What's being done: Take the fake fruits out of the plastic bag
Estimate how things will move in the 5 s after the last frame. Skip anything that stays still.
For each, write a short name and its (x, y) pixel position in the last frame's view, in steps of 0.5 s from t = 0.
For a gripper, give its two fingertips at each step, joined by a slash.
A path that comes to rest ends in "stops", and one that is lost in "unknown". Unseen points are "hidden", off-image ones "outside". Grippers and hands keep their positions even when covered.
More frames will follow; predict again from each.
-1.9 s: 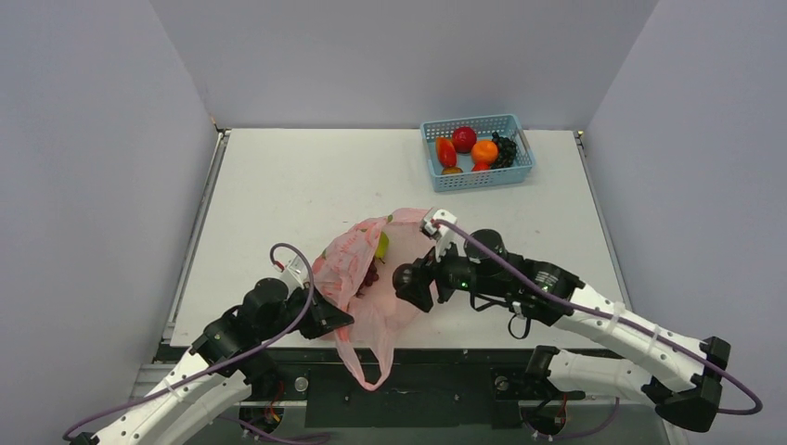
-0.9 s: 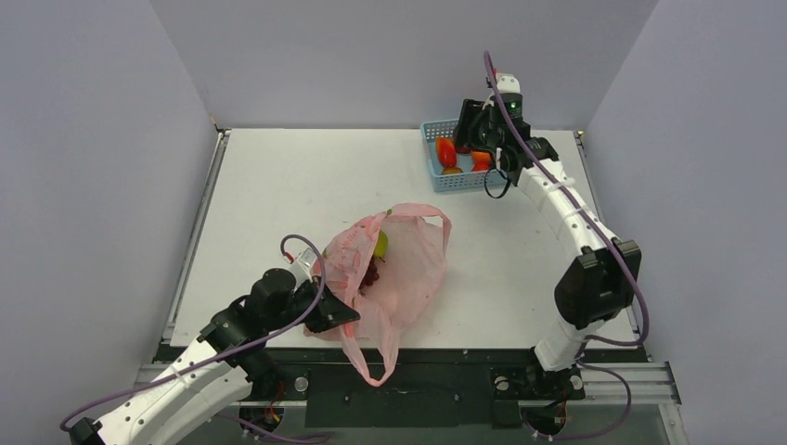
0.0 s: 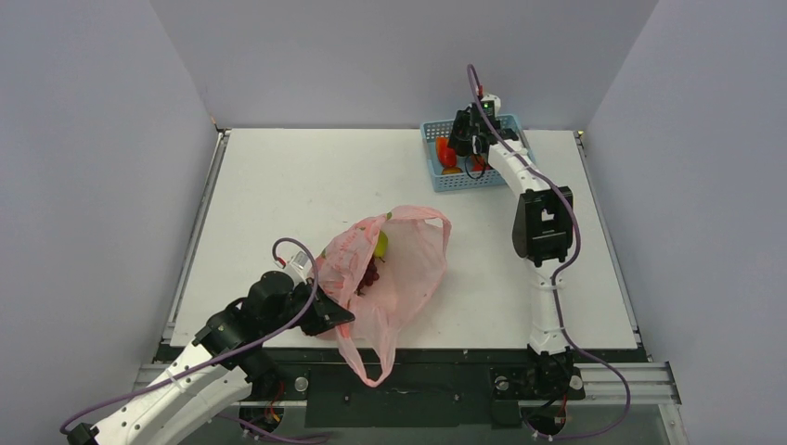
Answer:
robot's left gripper: (353, 316)/(353, 316) (354, 314)/(354, 314) (355, 313)/(355, 313) (351, 311)/(351, 311) (350, 314)/(350, 314) (354, 311)/(354, 311) (353, 309)/(353, 309) (354, 306)/(354, 306) (352, 306)/(352, 306) (359, 300)/(359, 300) (358, 297)/(358, 297)
robot's right gripper: (451, 142)/(468, 147) (453, 154)/(470, 159) (449, 146)/(476, 153) (460, 140)/(489, 151) (446, 237)/(476, 242) (436, 292)/(457, 283) (387, 285)/(404, 275) (363, 269)/(389, 257) (364, 250)/(393, 242) (363, 245)/(392, 239) (359, 242)/(385, 236)

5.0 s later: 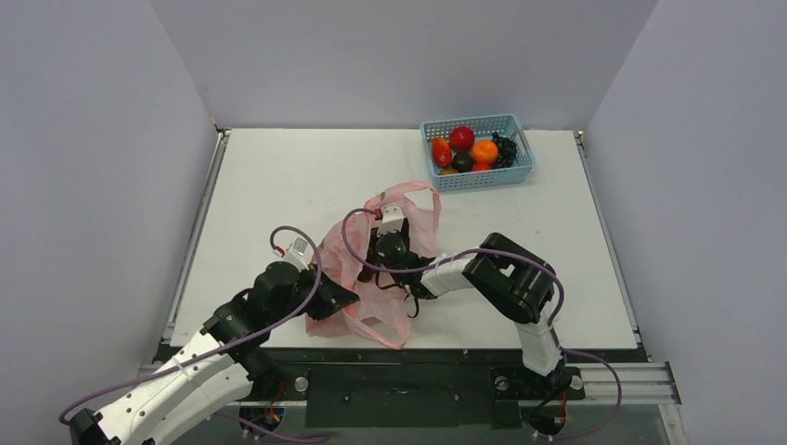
pink plastic bag: (374, 266) (374, 268) (375, 269) (378, 270) (379, 271) (382, 271) stops
yellow-green pear: hidden hidden (373, 258) (370, 265) (377, 277) (400, 216) (443, 131) (486, 121) (515, 137) (511, 156) (508, 157)
robot's right gripper: (359, 241)/(384, 236) (363, 245)/(383, 239) (365, 259)/(385, 250) (362, 279)/(379, 271) (373, 286)/(388, 277) (388, 242)/(394, 243) (440, 111)/(436, 130) (487, 113)/(487, 132) (509, 127)/(521, 144) (505, 150)/(522, 160) (492, 134)/(518, 145)

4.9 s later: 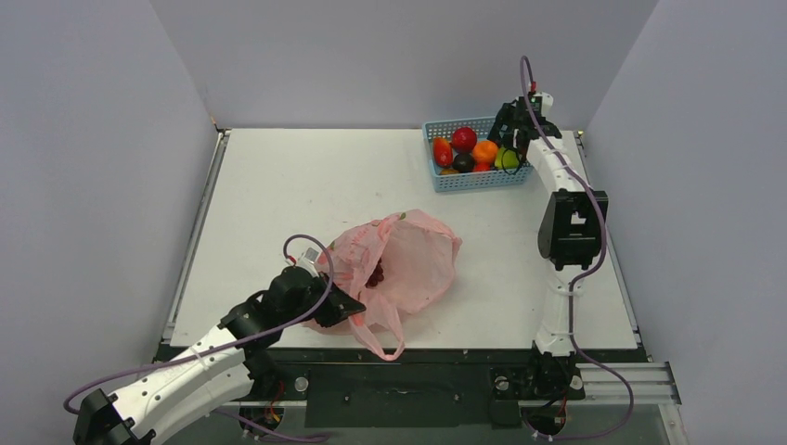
pink plastic bag: (387, 270) (387, 272) (388, 272) (388, 273) (386, 274) (385, 279) (385, 285) (383, 286) (376, 282) stops
robot's left gripper: (365, 307)/(365, 307) (363, 309)/(363, 309) (364, 308)/(364, 308) (365, 309)/(365, 309) (364, 310)/(364, 310) (357, 312)/(357, 312) (348, 318)/(348, 318) stops
robot's right gripper: (494, 136)/(519, 148) (490, 140)/(518, 152) (469, 180)/(493, 199) (467, 255)/(489, 272) (437, 315)/(462, 309) (391, 283)/(404, 277) (362, 274)/(381, 265) (355, 279)/(374, 270) (348, 283)/(370, 274) (353, 269)/(362, 266) (366, 267)/(366, 267)

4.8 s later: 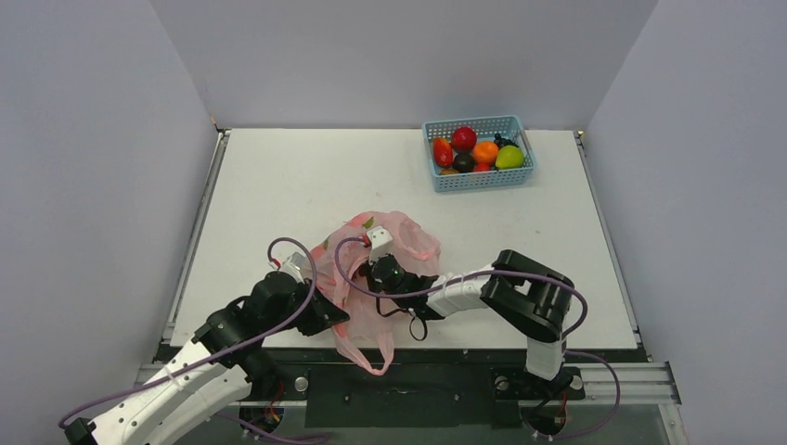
bunch of red grapes: (364, 273) (366, 272) hidden hidden (366, 263) (371, 274) (384, 266) (403, 215) (447, 140) (464, 136) (458, 149)
robot's right gripper: (363, 269)/(363, 269) (362, 264)/(373, 259) (349, 259)/(368, 253) (364, 252)/(364, 251) (369, 255)/(370, 255) (383, 272)/(383, 272) (396, 264)/(396, 263) (414, 216)/(414, 216) (462, 120)/(463, 120) (476, 114)/(477, 114) (463, 133)/(463, 133)

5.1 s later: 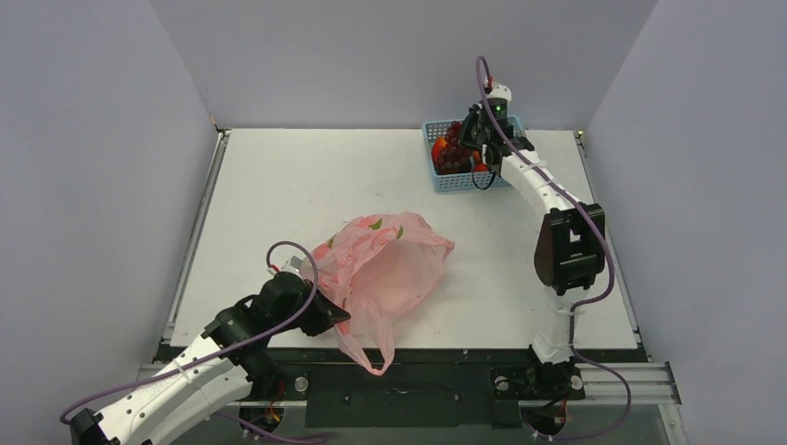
pink plastic bag: (378, 274) (376, 274) (371, 258) (368, 250) (380, 271) (380, 274) (375, 274) (376, 277) (371, 277) (365, 268) (368, 271)
robot's left gripper: (349, 316)/(349, 316) (347, 314)/(347, 314) (345, 279)/(345, 279) (346, 280)/(346, 280) (344, 309)/(344, 309) (351, 302)/(351, 302) (350, 304)/(350, 304) (349, 308)/(349, 308) (343, 310)/(343, 310) (349, 298)/(349, 298) (354, 295)/(354, 295)
robot's right gripper: (461, 134)/(462, 134) (471, 135)/(482, 139) (471, 130)/(497, 139) (474, 132)/(502, 144) (457, 187)/(487, 191) (421, 280)/(440, 265) (383, 296)/(407, 290) (354, 268)/(375, 270) (336, 271)/(359, 266) (335, 266)/(358, 259) (342, 255)/(365, 249)

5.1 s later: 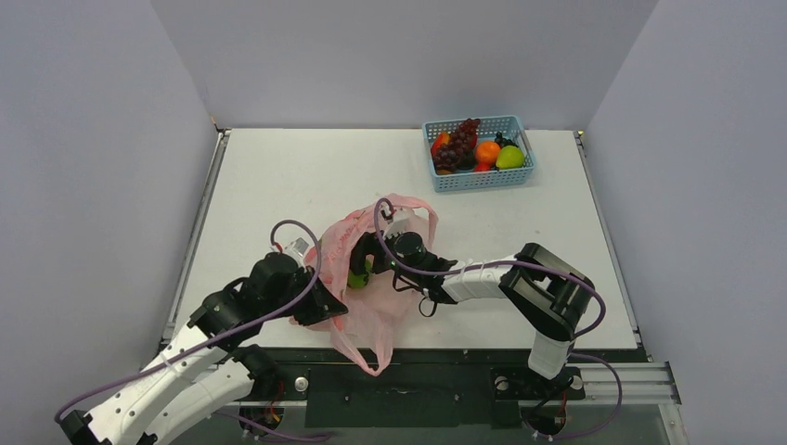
small green striped melon: (358, 277) (352, 272) (352, 272) (350, 269) (352, 268) (360, 262) (389, 262) (433, 217) (476, 155) (499, 130) (495, 127)
robot's left gripper: (346, 309)/(346, 309) (344, 312)/(344, 312) (343, 314)/(343, 314) (342, 316)/(342, 316) (342, 316)/(342, 316) (344, 315)/(344, 315) (352, 309)/(352, 309) (348, 305)/(357, 300) (337, 301)/(357, 292) (311, 283)/(344, 275) (304, 256)/(337, 249)
robot's right gripper: (343, 255)/(365, 249) (343, 262)/(366, 252) (333, 274)/(356, 260) (331, 265)/(348, 253) (332, 265)/(349, 254) (349, 264)/(366, 253) (384, 272)/(403, 262) (428, 221)/(450, 217) (473, 151)/(495, 157) (494, 122)/(514, 133) (488, 115)/(506, 127)

